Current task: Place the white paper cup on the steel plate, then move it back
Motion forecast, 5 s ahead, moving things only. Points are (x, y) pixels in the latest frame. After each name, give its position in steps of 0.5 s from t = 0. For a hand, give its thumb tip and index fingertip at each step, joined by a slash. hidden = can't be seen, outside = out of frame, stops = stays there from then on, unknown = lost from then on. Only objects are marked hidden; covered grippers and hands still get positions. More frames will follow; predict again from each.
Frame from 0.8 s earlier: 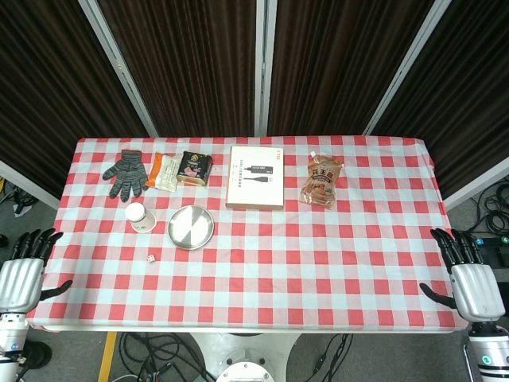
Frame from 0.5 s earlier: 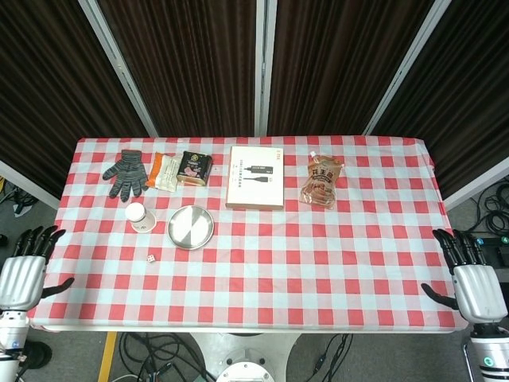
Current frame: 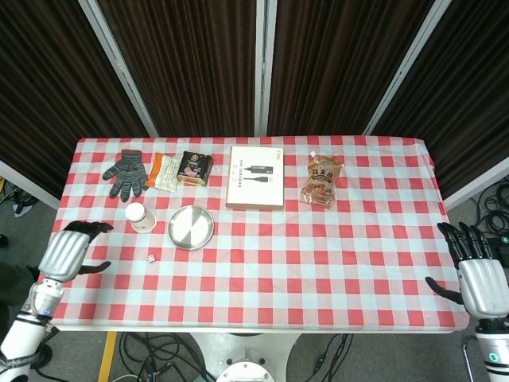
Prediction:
small white die: (151, 259) (151, 259) (151, 259) (152, 258) (159, 252) (177, 238) (197, 227) (204, 224) stops
left robot hand: (110, 263)/(113, 228) (145, 264)/(147, 243) (151, 265)/(152, 248) (153, 264)/(153, 252) (159, 257)/(159, 248) (177, 244)/(176, 233) (183, 237)/(186, 216) (153, 234)/(151, 206) (138, 231)/(132, 201) (147, 230)/(141, 201) (153, 223)/(149, 201)
right robot hand: (426, 278)/(438, 224) (428, 279)/(441, 225) (430, 280)/(443, 227) (430, 281)/(443, 228) (429, 282)/(443, 229) (434, 284)/(449, 231) (439, 286)/(456, 233) (435, 284)/(450, 232) (432, 282)/(446, 230) stops

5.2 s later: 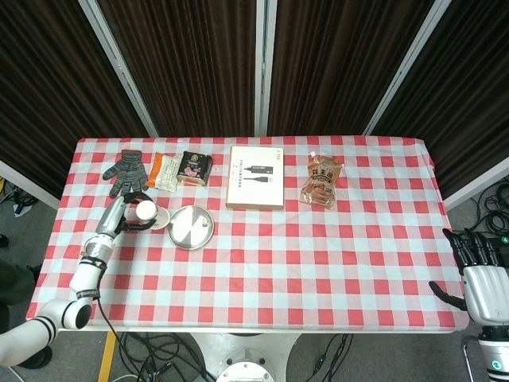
white paper cup: (153, 215) (192, 215) (198, 219) (192, 221) (187, 225) (189, 225) (186, 224) (194, 227) (180, 221) (189, 223) (189, 225)
left robot hand: (155, 220)/(152, 201) (196, 222)/(197, 201) (203, 226)/(204, 206) (196, 228)/(197, 208) (191, 233)/(192, 213) (195, 234)/(196, 214) (191, 231)/(191, 211) (198, 234)/(199, 215) (185, 228)/(185, 208) (194, 230)/(195, 211) (196, 234)/(197, 215)
right robot hand: (429, 282)/(443, 229) (434, 283)/(449, 231) (434, 283)/(449, 231) (433, 282)/(448, 230) (430, 282)/(445, 229) (428, 282)/(441, 230) (427, 283)/(440, 230) (424, 283)/(436, 230) (422, 282)/(433, 229) (424, 284)/(437, 232) (424, 285)/(437, 232)

